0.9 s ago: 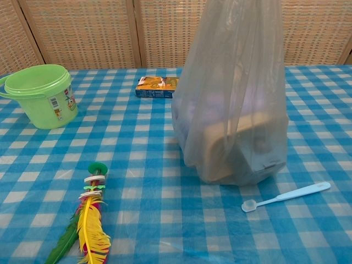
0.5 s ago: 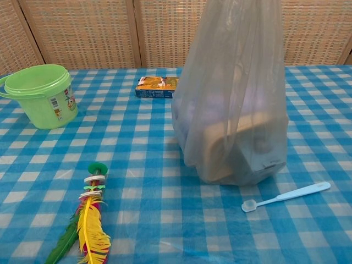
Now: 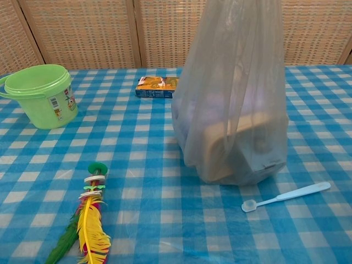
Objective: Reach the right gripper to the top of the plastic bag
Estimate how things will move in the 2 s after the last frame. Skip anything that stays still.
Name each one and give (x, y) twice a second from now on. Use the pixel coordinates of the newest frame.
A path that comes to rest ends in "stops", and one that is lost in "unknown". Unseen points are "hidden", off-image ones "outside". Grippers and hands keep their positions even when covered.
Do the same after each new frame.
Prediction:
translucent plastic bag with items: (233, 100) (233, 100) (233, 100) (222, 100) (221, 100)

